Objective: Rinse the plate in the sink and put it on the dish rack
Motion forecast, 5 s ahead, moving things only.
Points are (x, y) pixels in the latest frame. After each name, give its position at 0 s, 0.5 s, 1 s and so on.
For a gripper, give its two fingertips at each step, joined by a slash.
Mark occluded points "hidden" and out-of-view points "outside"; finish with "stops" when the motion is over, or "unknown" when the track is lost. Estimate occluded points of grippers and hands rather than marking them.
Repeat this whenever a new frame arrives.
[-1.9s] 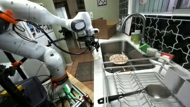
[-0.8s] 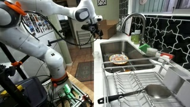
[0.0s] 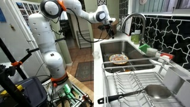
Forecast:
gripper: (113, 38)/(110, 37) (114, 38)/(111, 36) (112, 37)/(109, 36) (106, 38)/(104, 39) (108, 40)/(106, 42) (109, 41)/(108, 43) (114, 46)/(112, 47) (116, 49)/(113, 50) (114, 51)/(111, 51) (115, 53)/(112, 53) (115, 54)/(111, 54)

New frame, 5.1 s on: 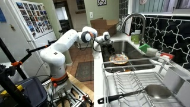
colorful patterned plate: (119, 59) (119, 59) (119, 59) (119, 59) (119, 59) (120, 60) (121, 60) (122, 61) (123, 62) stops
gripper: (114, 54)/(111, 54) (114, 54)/(111, 54) (114, 54)/(111, 54) (114, 56)/(111, 56) (115, 57)/(112, 56) (115, 57)/(112, 57) (116, 58)/(113, 58) (116, 58)/(114, 58) (116, 58)/(115, 59) stops

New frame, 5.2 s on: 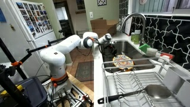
colorful patterned plate: (123, 63) (123, 62) (122, 62) (120, 60) (120, 60) (120, 59) (119, 58) (119, 56) (119, 53) (118, 52) (118, 52)
gripper: (116, 57)/(116, 57) (116, 56)/(115, 56) (115, 55)/(115, 55) (113, 53)/(113, 53) (113, 52)/(113, 52) (113, 50)/(113, 51) (113, 50)/(112, 50) (111, 47)/(111, 48) (111, 45)/(111, 45) (110, 44)/(110, 45) (110, 44)/(110, 44)

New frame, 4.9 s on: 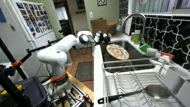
colorful patterned plate: (118, 52) (119, 52) (121, 51) (122, 50) (122, 50) (121, 50) (121, 50) (121, 51) (121, 51) stops

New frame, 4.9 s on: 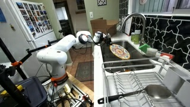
colorful patterned plate: (120, 52) (119, 52) (117, 49) (114, 47) (112, 48) (112, 47) (112, 46) (112, 45) stops
gripper: (112, 45)/(112, 45) (111, 44)/(111, 44) (109, 41)/(109, 42) (107, 39)/(107, 40) (105, 40)/(105, 41) (105, 40)/(105, 41) (105, 38)/(105, 38) (104, 38)/(104, 39) (103, 37)/(103, 37) stops

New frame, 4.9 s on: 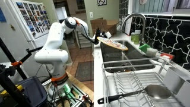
colorful patterned plate: (113, 44) (113, 44) (115, 46) (117, 51) (122, 56) (129, 61) (134, 67) (138, 73) (140, 75) stops
gripper: (102, 37)/(102, 37) (103, 37)/(103, 38) (103, 38)/(103, 39) (104, 41)/(104, 42) (107, 45)/(107, 46) (111, 48)/(111, 49) (113, 52)/(113, 53) (115, 58)/(115, 59) (116, 61)/(116, 61) (116, 56)/(117, 62) (115, 49)/(117, 60)

